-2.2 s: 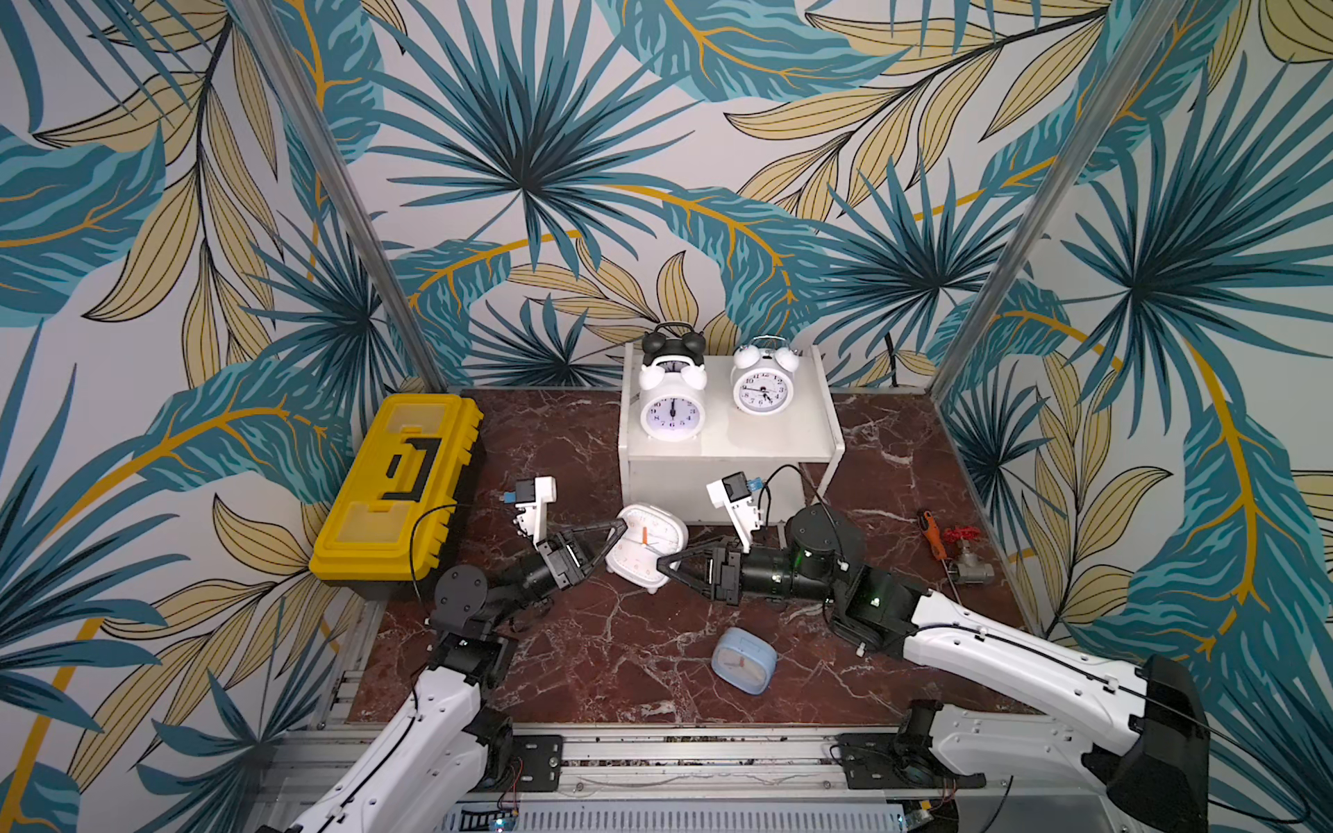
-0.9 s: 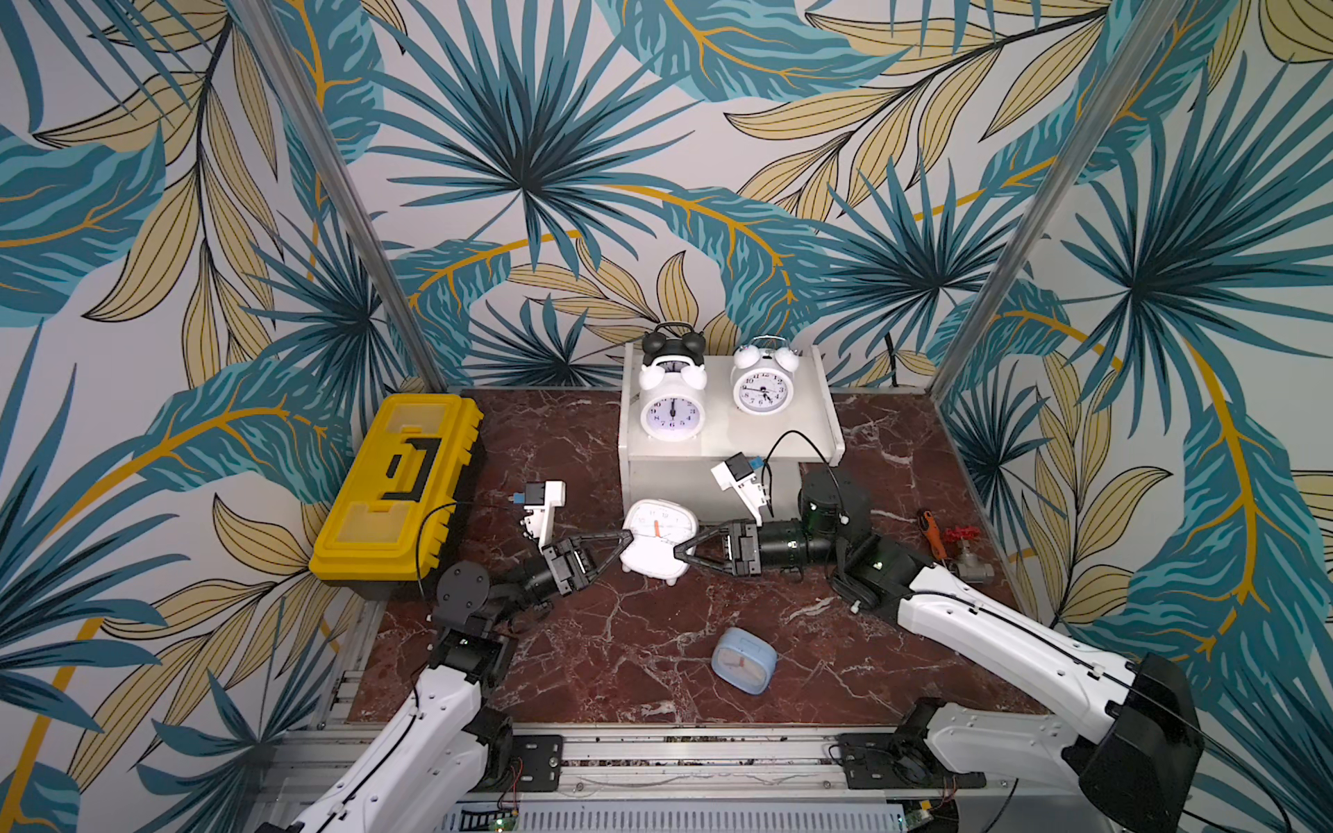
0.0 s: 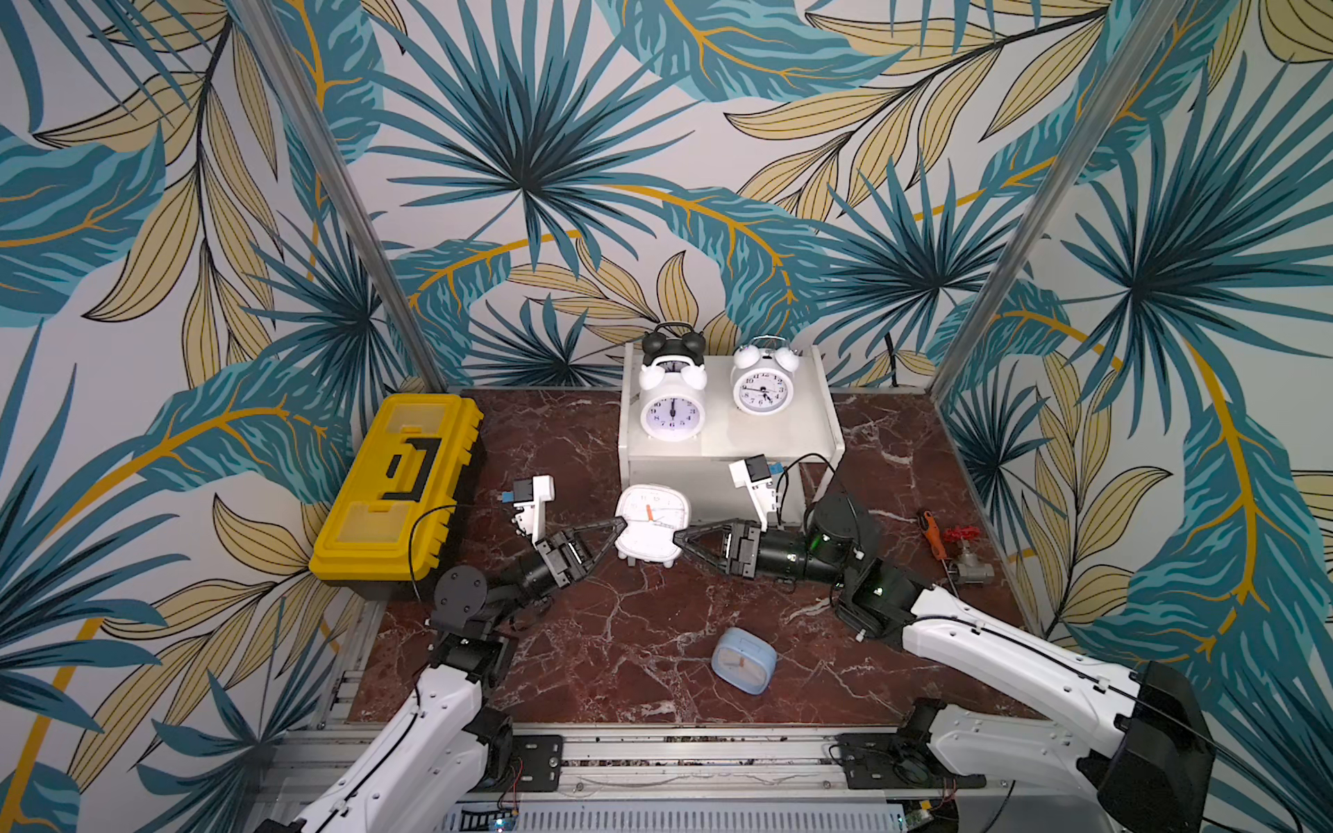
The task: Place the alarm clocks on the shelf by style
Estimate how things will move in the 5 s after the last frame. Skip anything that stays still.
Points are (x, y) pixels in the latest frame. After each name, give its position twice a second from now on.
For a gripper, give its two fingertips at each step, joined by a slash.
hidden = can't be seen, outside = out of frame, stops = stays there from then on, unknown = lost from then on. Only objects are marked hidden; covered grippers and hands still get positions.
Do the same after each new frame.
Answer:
white square alarm clock: (650, 523) (648, 522) (648, 530) (647, 533) (646, 533) (646, 533) (659, 537) (686, 517) (693, 497) (685, 489) (676, 481)
robot's left gripper: (624, 522)/(623, 522) (626, 521)/(625, 521) (632, 522)/(630, 523) (629, 523)/(627, 525) (629, 523)/(627, 525) (629, 523)/(627, 524) (628, 521)/(625, 524) (597, 528)/(608, 524) (565, 563)/(588, 542) stops
robot's right gripper: (674, 537)/(680, 535) (670, 533)/(674, 532) (673, 543)/(677, 540) (684, 557)/(693, 546) (673, 556)/(683, 542) (668, 547)/(676, 537) (668, 560)/(676, 550) (711, 534)/(727, 522) (688, 515)/(707, 503) (667, 501)/(686, 490) (664, 499)/(684, 488)

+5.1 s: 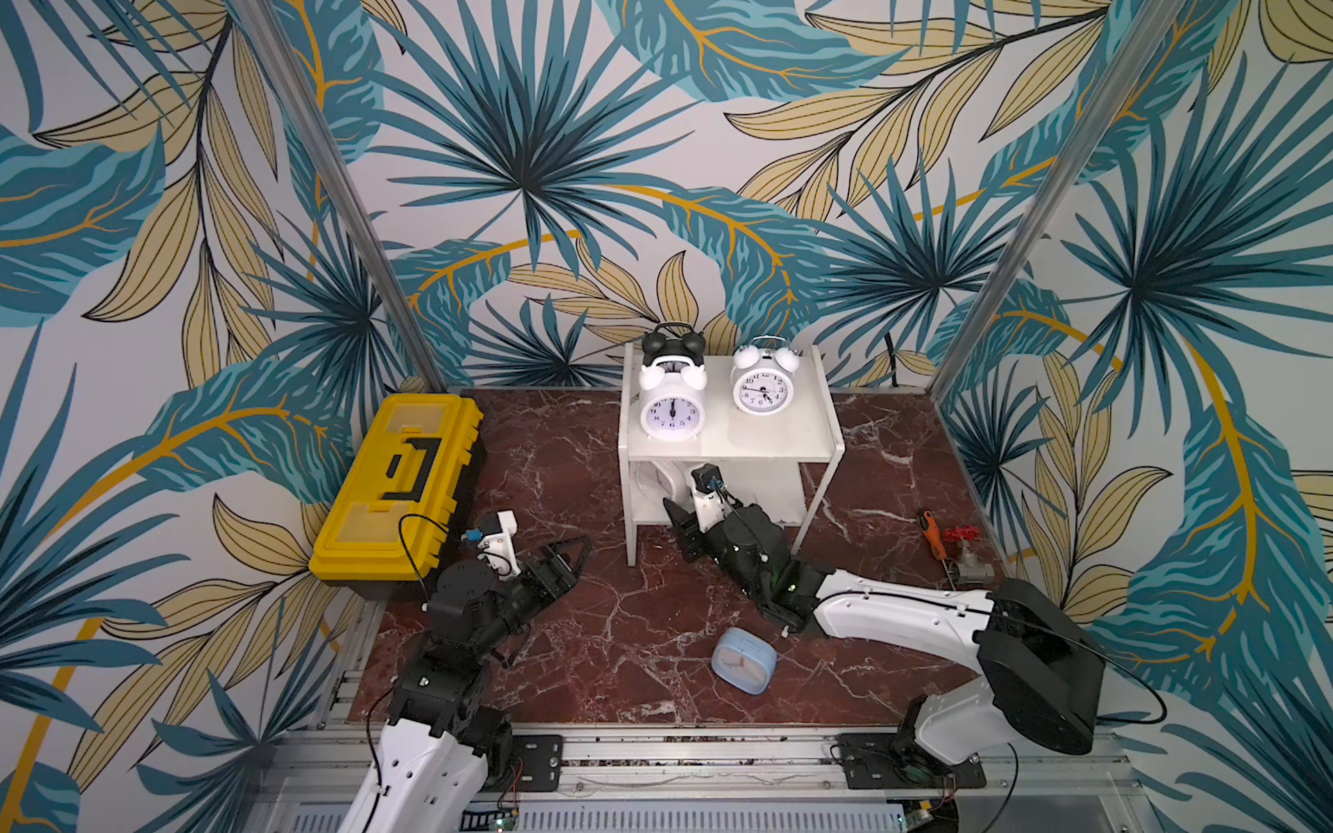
blue square alarm clock: (744, 660) (744, 660) (744, 660) (744, 660) (744, 660) (744, 660) (744, 660) (744, 660) (741, 663) (739, 656) (723, 624)
robot's left gripper: (569, 557)/(590, 539) (571, 557)/(592, 541) (571, 555)/(592, 539) (571, 555)/(592, 540) (572, 556)/(593, 540) (582, 571)/(607, 550) (586, 608)/(626, 588) (597, 581)/(633, 566) stops
robot's right gripper: (665, 501)/(688, 489) (665, 501)/(694, 488) (679, 499)/(703, 489) (684, 499)/(703, 493) (698, 507)/(728, 497) (742, 581)/(773, 572) (742, 627)/(778, 613) (744, 659)/(782, 640) (732, 662)/(762, 646) (735, 662)/(753, 652) (721, 613)/(738, 605)

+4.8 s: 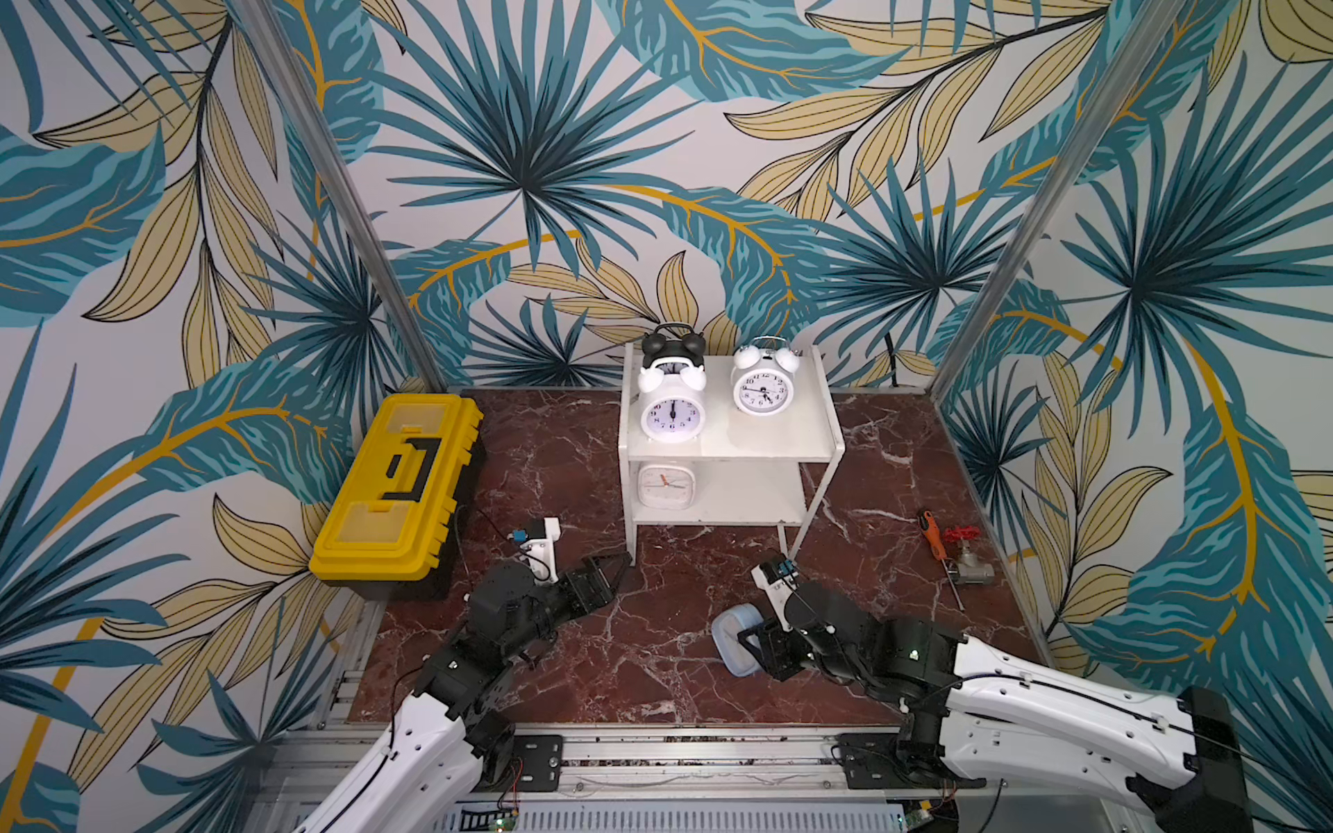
blue square alarm clock: (742, 639) (696, 600) (676, 579) (664, 573) (658, 570) (650, 558) (643, 554) (649, 550) (665, 554) stops
robot's left gripper: (597, 570)/(629, 557) (605, 576)/(630, 563) (635, 565)/(643, 563) (645, 556)/(645, 557) (643, 548)/(641, 549) (631, 540)/(630, 539) (621, 538)/(619, 535) (615, 539)/(613, 537) (638, 547)/(642, 549) (645, 551)/(646, 553) (640, 541)/(640, 542)
robot's right gripper: (741, 638)/(758, 628) (699, 596)/(714, 590) (692, 564)/(699, 561) (682, 567)/(684, 565) (678, 564)/(680, 562) (668, 575)/(678, 569) (641, 571)/(647, 569) (643, 568)/(650, 565) (681, 563)/(686, 561) stops

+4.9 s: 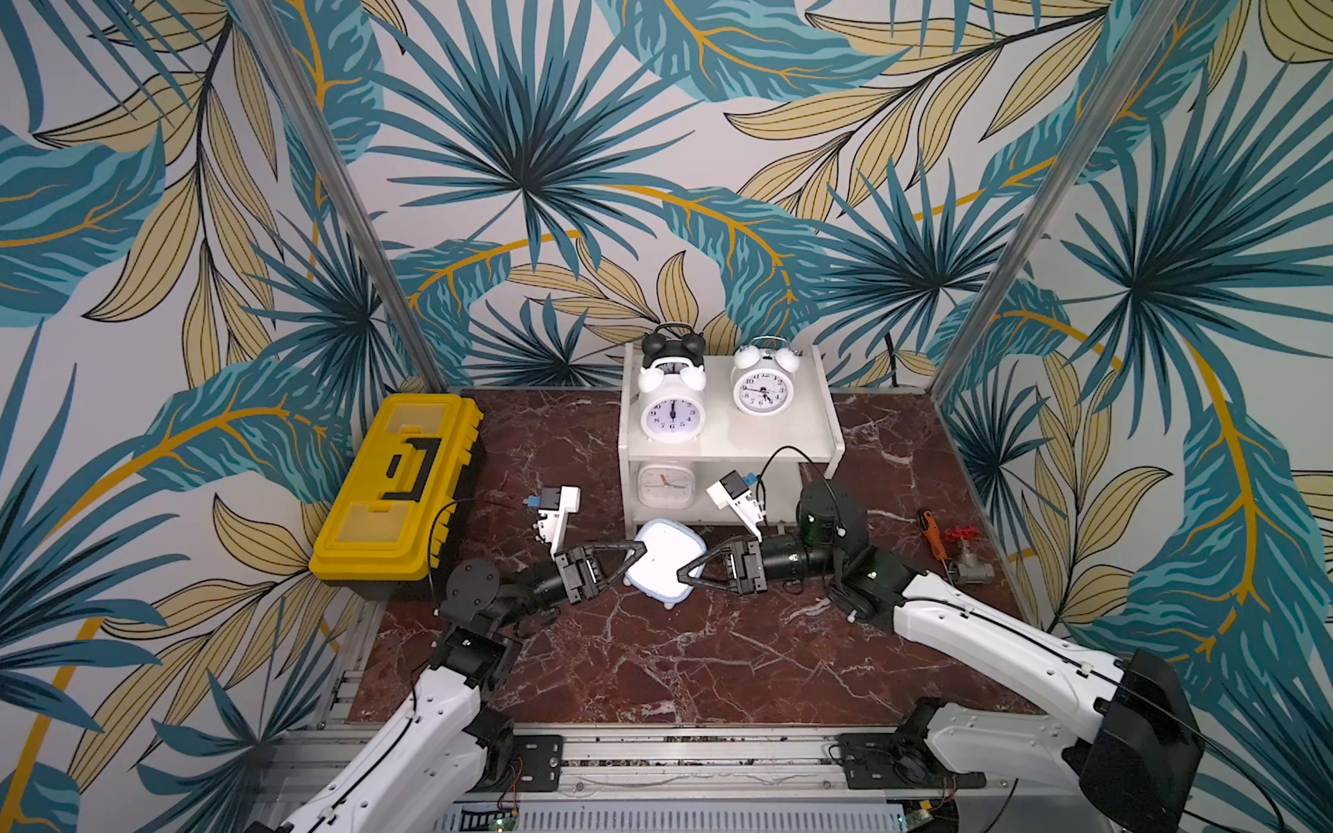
blue square alarm clock: (666, 562) (653, 540) (642, 533) (637, 536) (634, 544) (637, 546) (641, 546) (644, 546) (656, 543) (714, 541) (755, 541)
robot's left gripper: (642, 545)/(642, 546) (623, 530)/(624, 528) (619, 529)/(618, 527) (618, 529)/(617, 527) (628, 541)/(626, 541) (629, 545)/(628, 545) (636, 543)/(634, 545) (640, 542)/(637, 543) (640, 540)/(639, 542) (596, 531)/(616, 523) (594, 557)/(618, 544)
robot's right gripper: (678, 575)/(679, 572) (679, 570)/(691, 566) (664, 546)/(674, 544) (653, 536)/(657, 537) (651, 544)/(655, 543) (658, 546)/(665, 544) (668, 550)/(679, 540) (666, 556)/(672, 548) (669, 557)/(674, 551) (728, 552)/(739, 541) (783, 581)/(799, 572)

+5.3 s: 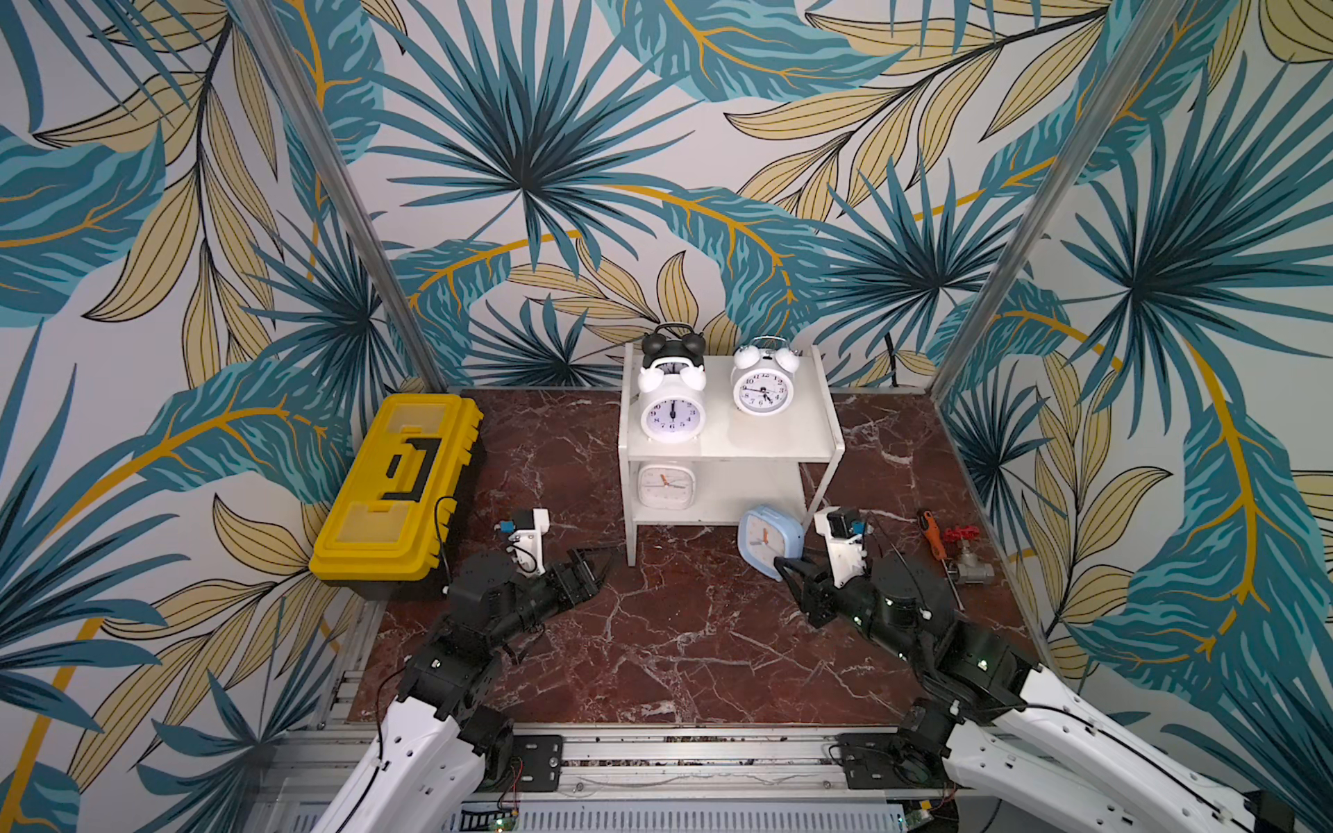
blue square alarm clock: (771, 541) (739, 489) stops
robot's left gripper: (594, 564)/(618, 550) (598, 563)/(622, 551) (605, 560)/(628, 548) (607, 556)/(630, 545) (608, 551)/(631, 541) (609, 550)/(631, 540) (609, 550)/(631, 540) (564, 536)/(606, 523) (477, 429)/(538, 403) (437, 499)/(490, 474) (457, 490)/(510, 472)
robot's right gripper: (776, 560)/(795, 551) (743, 514)/(763, 504) (738, 510)/(757, 502) (736, 503)/(758, 495) (736, 505)/(763, 495) (753, 501)/(772, 496) (759, 506)/(773, 503) (823, 524)/(862, 516) (880, 434)/(929, 445) (872, 481)/(929, 500) (864, 505)/(918, 520)

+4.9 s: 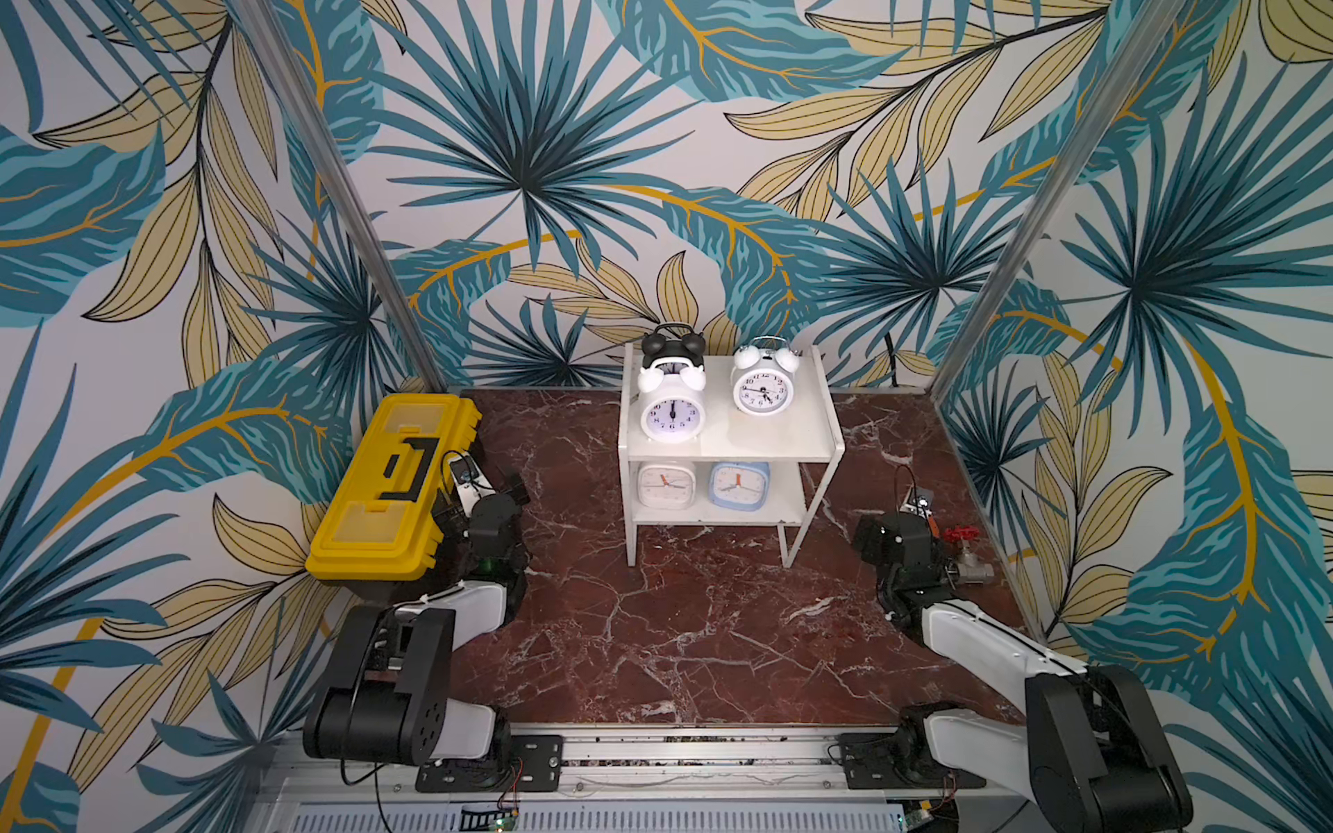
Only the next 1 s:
robot's left gripper: (442, 492)/(495, 467) (482, 493)/(535, 485) (482, 490)/(535, 483)
robot's right gripper: (873, 520)/(928, 539) (835, 503)/(885, 507) (836, 499)/(886, 503)

